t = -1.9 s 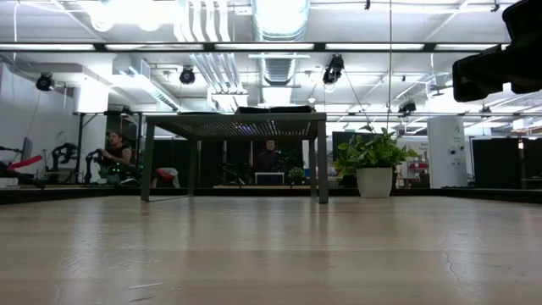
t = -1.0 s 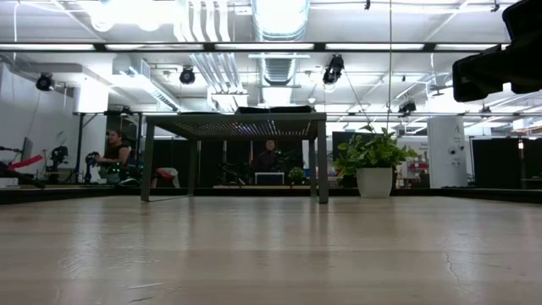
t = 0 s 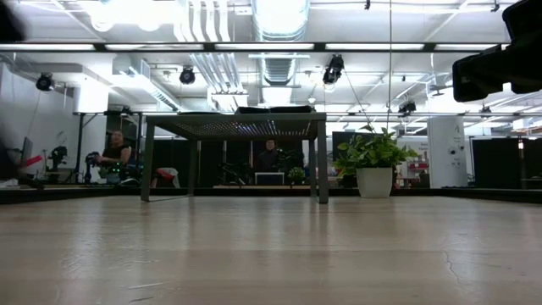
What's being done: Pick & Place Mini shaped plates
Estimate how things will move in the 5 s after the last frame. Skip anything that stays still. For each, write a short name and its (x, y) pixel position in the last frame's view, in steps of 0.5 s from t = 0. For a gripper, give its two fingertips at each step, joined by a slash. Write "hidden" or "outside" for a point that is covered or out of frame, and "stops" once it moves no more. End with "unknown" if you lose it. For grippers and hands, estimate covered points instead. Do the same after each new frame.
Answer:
small dark square plate: (2, 19) (155, 62) (231, 62) (246, 79) (242, 97) (248, 100) (251, 104) (251, 109) stops
robot's left gripper: outside (148, 53)/(148, 53) (235, 37)/(235, 37) (246, 68)/(246, 68) (242, 89)/(242, 89) (248, 92)/(248, 92) (249, 93)/(249, 93) (249, 88)/(253, 91) (252, 77)/(253, 77) (224, 28)/(224, 28) (148, 56)/(148, 55)

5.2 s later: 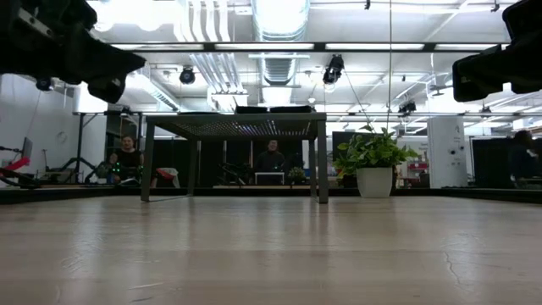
robot's left gripper: (136, 55)/(136, 55) (123, 72)/(123, 72) stops

